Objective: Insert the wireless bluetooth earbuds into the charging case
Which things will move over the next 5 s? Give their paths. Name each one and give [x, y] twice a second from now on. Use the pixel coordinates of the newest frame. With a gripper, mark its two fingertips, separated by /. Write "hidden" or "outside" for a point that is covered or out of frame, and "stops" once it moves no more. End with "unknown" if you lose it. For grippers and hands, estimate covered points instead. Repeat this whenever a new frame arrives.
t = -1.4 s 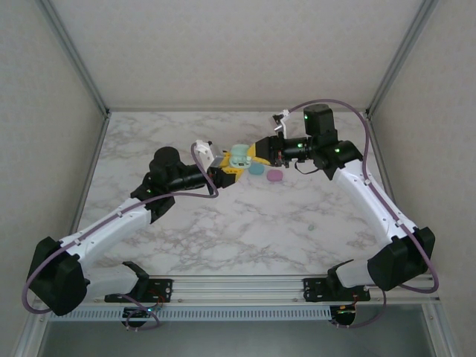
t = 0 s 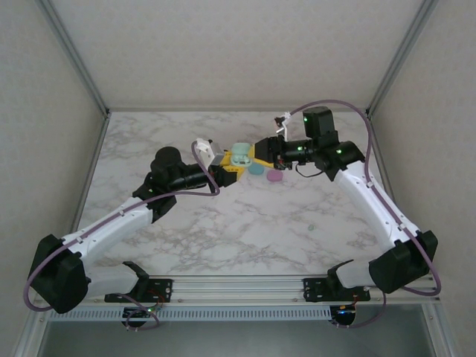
mint green earbud: [311, 228] [311, 228] [311, 228] [311, 228] [311, 231] [311, 235] stops
robot's right gripper: [249, 155]/[254, 159] [290, 157]/[301, 161] [312, 196]/[321, 204] [304, 207]/[313, 214] [303, 218]/[313, 225] [303, 226]/[313, 233] [304, 223]/[315, 229] [303, 230]/[314, 236] [305, 231]/[315, 235] [307, 232]/[314, 235] [308, 234]/[314, 237]

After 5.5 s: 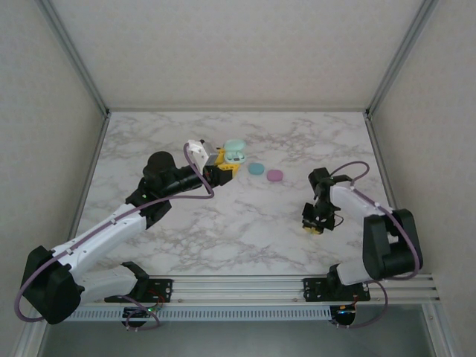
mint green charging case: [234, 151] [241, 155] [245, 157] stops
mint green earbud: [312, 233] [273, 181] [253, 160] [244, 160] [243, 160] [242, 161] [242, 161] [242, 161] [242, 161] hidden hidden
robot's left gripper: [236, 157]/[241, 165] [240, 160]/[245, 168] [245, 161]/[250, 169] [246, 161]/[251, 170] [246, 161]/[250, 170] [246, 162]/[251, 170] [246, 162]/[251, 170] [246, 161]/[251, 169] [246, 161]/[251, 170] [246, 158]/[250, 167] [246, 156]/[251, 164]
robot's right gripper: [308, 230]/[312, 231] [278, 163]/[281, 165] [243, 160]/[246, 162] [239, 153]/[242, 155] [238, 155]/[241, 157] [237, 156]/[242, 158] [239, 154]/[245, 156] [244, 149]/[252, 152] [249, 130]/[260, 135] [246, 151]/[257, 158] [240, 152]/[244, 159]

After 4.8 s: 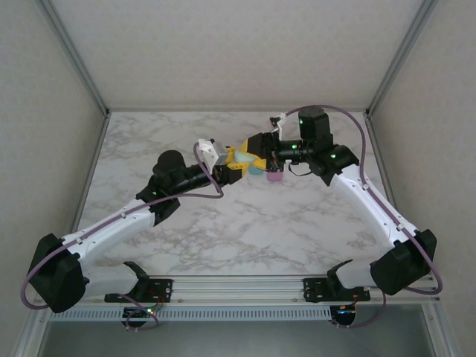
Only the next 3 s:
mint green charging case: [245, 156] [245, 158] [246, 162] [255, 185] [253, 196] [255, 197] [258, 198]
robot's left gripper: [246, 156]/[251, 165] [247, 156]/[252, 164] [244, 155]/[254, 172] [218, 153]/[237, 172] [202, 148]/[227, 165] [192, 147]/[219, 161] [131, 169]/[158, 164]
robot's right gripper: [241, 151]/[247, 160] [244, 152]/[246, 157] [248, 155]/[250, 160] [256, 184]/[259, 189] [253, 193]/[257, 196] [271, 184]/[292, 193] [317, 182]/[343, 185]

